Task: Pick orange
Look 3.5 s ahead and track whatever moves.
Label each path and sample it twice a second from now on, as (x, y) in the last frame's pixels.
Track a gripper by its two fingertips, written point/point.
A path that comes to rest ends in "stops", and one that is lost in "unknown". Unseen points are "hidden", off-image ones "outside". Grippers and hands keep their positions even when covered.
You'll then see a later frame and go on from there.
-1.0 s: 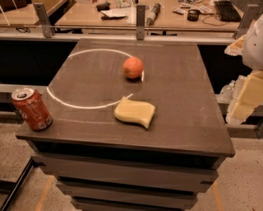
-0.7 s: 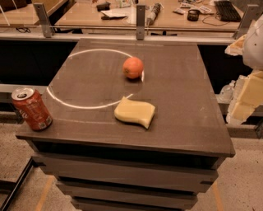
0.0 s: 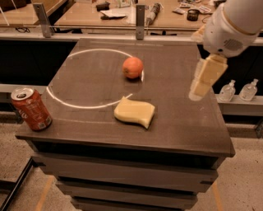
orange: (133, 68) (133, 68) (133, 68) (133, 68) (133, 68) (134, 69) (137, 67) (141, 64)
robot gripper: (195, 98)/(192, 38) (162, 81)/(160, 28) (142, 77)/(141, 29) (131, 79)/(131, 38) (125, 82)/(125, 51) (125, 80)/(125, 58) (127, 75)/(128, 57) (130, 71)/(131, 54)

